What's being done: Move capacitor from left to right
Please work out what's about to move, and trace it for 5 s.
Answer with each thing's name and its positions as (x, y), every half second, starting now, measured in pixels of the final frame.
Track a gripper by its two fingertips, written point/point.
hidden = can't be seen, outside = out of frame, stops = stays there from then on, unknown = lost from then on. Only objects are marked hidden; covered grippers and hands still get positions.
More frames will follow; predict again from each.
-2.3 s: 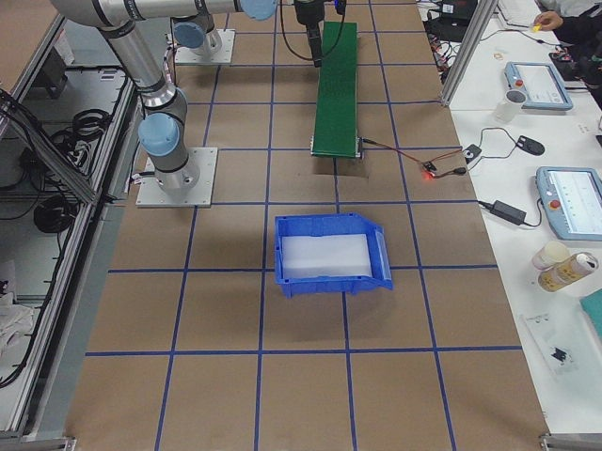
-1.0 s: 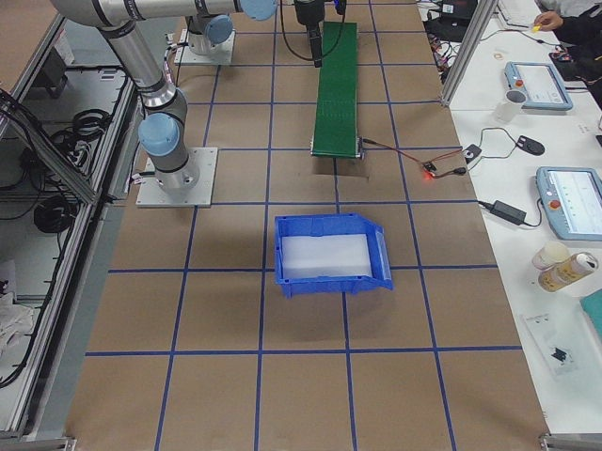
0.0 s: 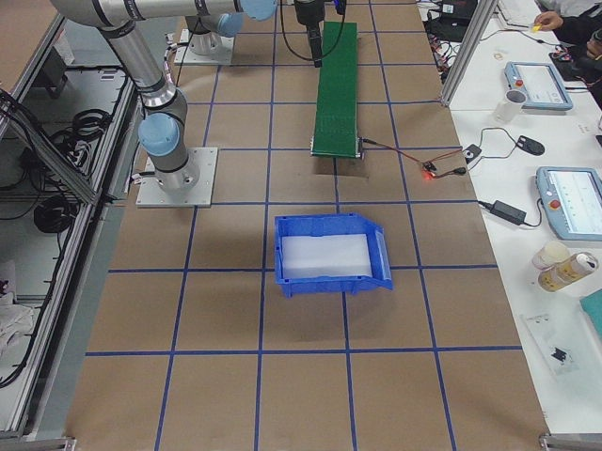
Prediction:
robot's left gripper: outside outside outside outside outside outside outside outside outside (341, 12)/(340, 16) (345, 22)/(344, 25)

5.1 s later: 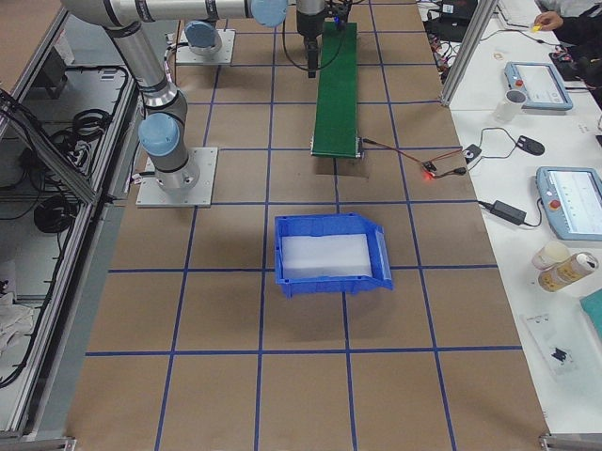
robot's left gripper: (345, 22)/(344, 25) (343, 22)/(343, 26) (343, 23)/(342, 27) (343, 20)/(344, 28) outside/(335, 10) outside stops
robot's right gripper: (310, 60)/(313, 77) (295, 68)/(297, 85) (324, 85)/(326, 102) (338, 99)/(340, 116) (337, 107)/(338, 124) (338, 111)/(338, 130) (336, 114)/(336, 134) stops

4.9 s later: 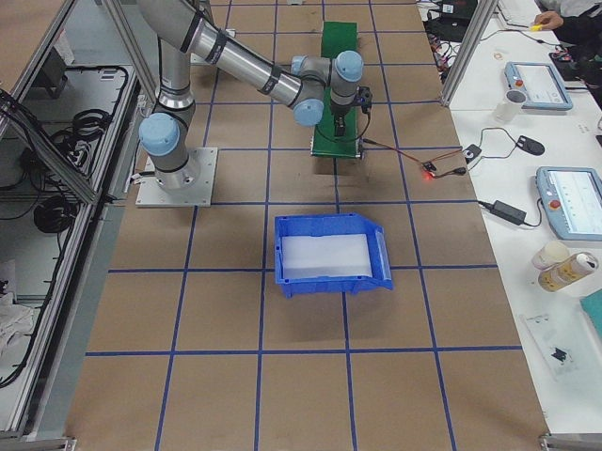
small dark capacitor: hidden hidden hidden hidden hidden (336, 116) (335, 120) (335, 126) (334, 132) (345, 166) (350, 205)
robot's right gripper: (335, 115)/(337, 135) (335, 115)/(337, 135) (335, 115)/(337, 135) (335, 115)/(337, 135) (335, 116)/(336, 136) (336, 115)/(336, 135) (337, 113)/(336, 133) (336, 119)/(335, 135) (334, 133)/(334, 140) (346, 149)/(346, 156) (347, 204)/(351, 212)

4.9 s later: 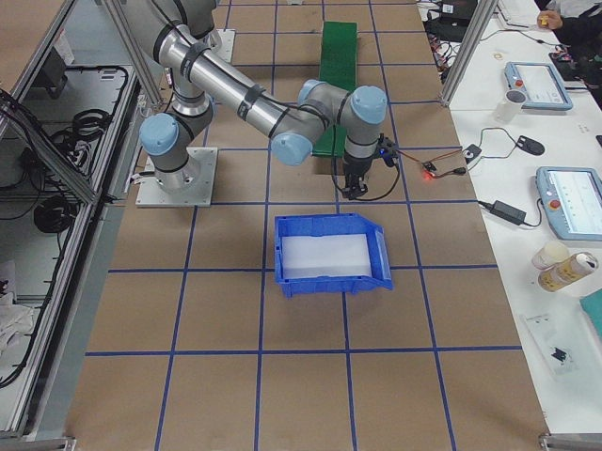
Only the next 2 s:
small dark capacitor: (353, 193) (342, 242) (336, 247) (331, 251) (331, 252)
robot's right gripper: (349, 189)/(352, 197) (338, 238)/(341, 247) (333, 236)/(339, 252) (325, 179)/(337, 203) (322, 118)/(332, 139)

